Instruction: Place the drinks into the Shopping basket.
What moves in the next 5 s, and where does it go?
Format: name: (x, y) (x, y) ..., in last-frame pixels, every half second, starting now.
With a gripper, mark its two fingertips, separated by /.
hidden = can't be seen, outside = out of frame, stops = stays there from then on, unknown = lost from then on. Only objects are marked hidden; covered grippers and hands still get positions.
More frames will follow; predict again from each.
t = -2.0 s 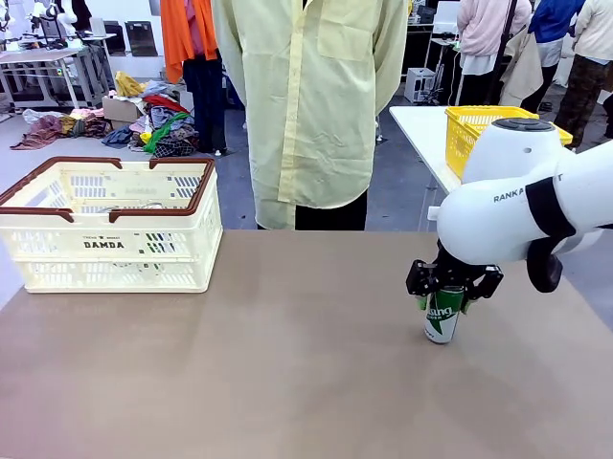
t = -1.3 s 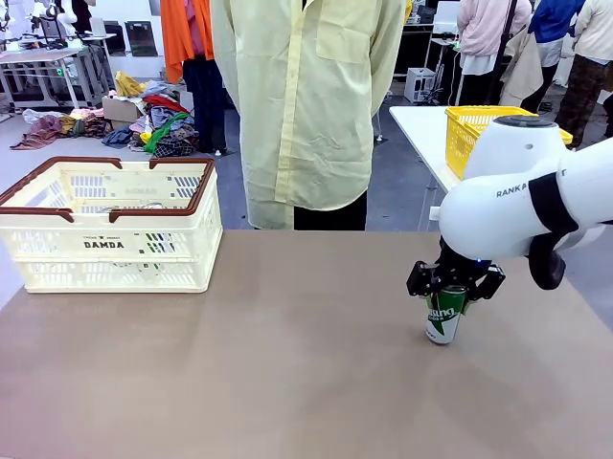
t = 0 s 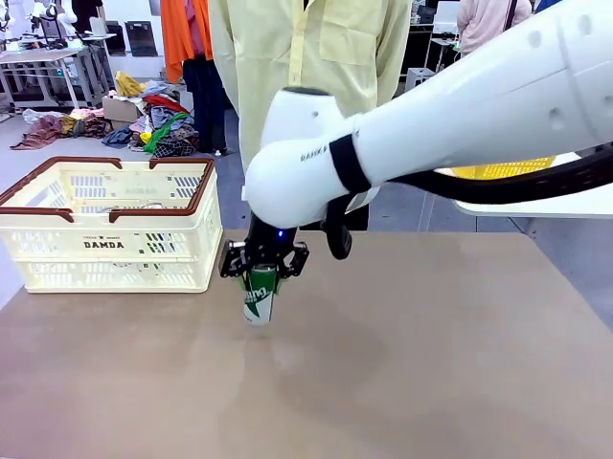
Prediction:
green and white soda can: (260, 295) (265, 304) stops
robot's right gripper: (274, 295)/(243, 295) (279, 302)/(248, 303) (281, 305)/(250, 306) (286, 306)/(244, 308) (286, 285)/(240, 287) (315, 222)/(262, 221) (428, 272)/(382, 240) (442, 289)/(398, 257) (440, 270)/(400, 232) outside outside

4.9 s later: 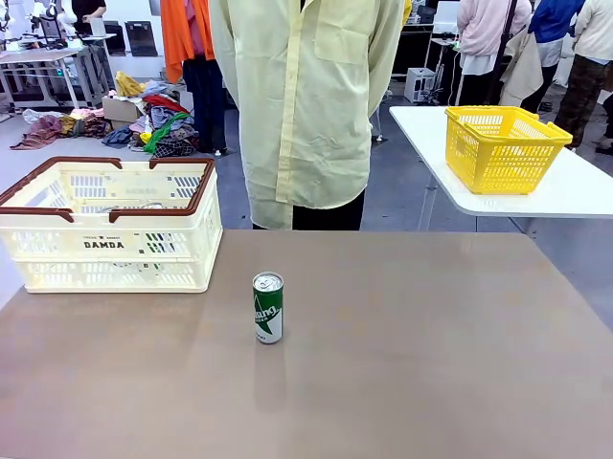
robot's left gripper: outside outside (184, 143)/(149, 178) (251, 221)/(203, 237) (247, 214)/(200, 231) (277, 264)/(228, 268) (285, 297)/(238, 289) (296, 296)/(249, 288) (297, 301)/(250, 295) (287, 305)/(253, 301) (284, 307)/(255, 303)

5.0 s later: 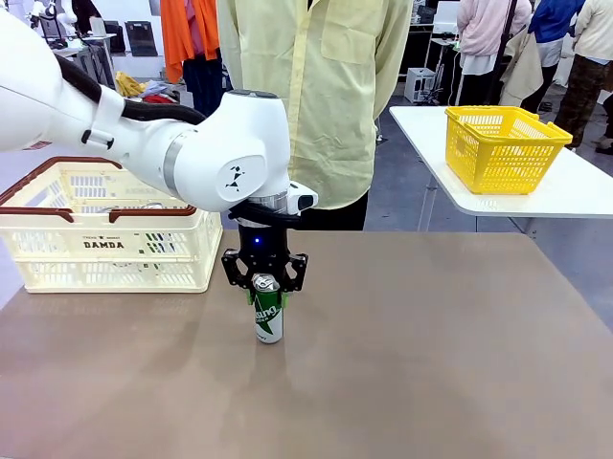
green and white soda can: (268, 308) (253, 252) (225, 194) (211, 161) (157, 138) (57, 120) (30, 166) (64, 211) (71, 217) (82, 236) (97, 265)
robot's left gripper: (284, 307)/(255, 303) (270, 253)/(239, 250) (222, 144)/(188, 147) (227, 152)/(193, 154) (187, 133)/(156, 134) (72, 111)/(40, 115) (42, 163)/(11, 167) (74, 207)/(46, 212) (82, 216)/(54, 221) (83, 215)/(55, 220) (90, 208)/(44, 214)

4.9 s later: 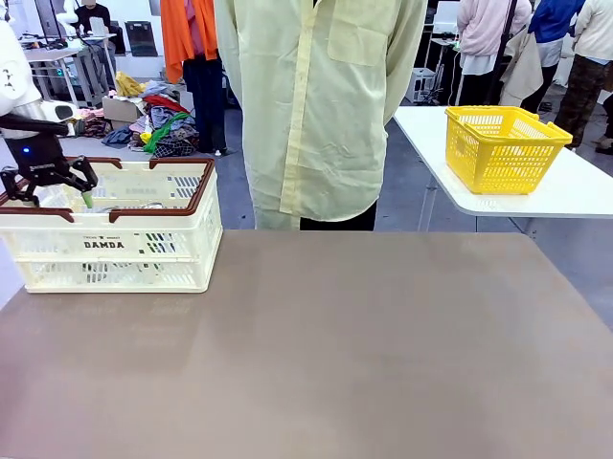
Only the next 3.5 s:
robot's left gripper: (89, 209)/(45, 215) (91, 190)/(45, 198) (70, 66)/(38, 110) outside outside outside stops

